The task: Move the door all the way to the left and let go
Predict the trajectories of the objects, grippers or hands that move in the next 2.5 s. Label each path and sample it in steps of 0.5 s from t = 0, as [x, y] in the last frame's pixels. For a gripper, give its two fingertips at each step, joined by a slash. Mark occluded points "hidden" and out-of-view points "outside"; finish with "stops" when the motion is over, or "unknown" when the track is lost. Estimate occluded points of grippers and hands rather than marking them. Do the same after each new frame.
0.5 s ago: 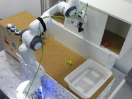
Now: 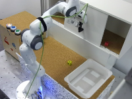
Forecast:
white sliding cabinet door: [85, 22] [85, 22] [85, 22] [84, 21] [81, 20] [77, 18]
gripper: [82, 24]/[75, 21] [83, 24]/[76, 22] [82, 25]/[78, 23] [80, 24]/[78, 23] [77, 22]/[76, 22] [74, 21]/[72, 20]

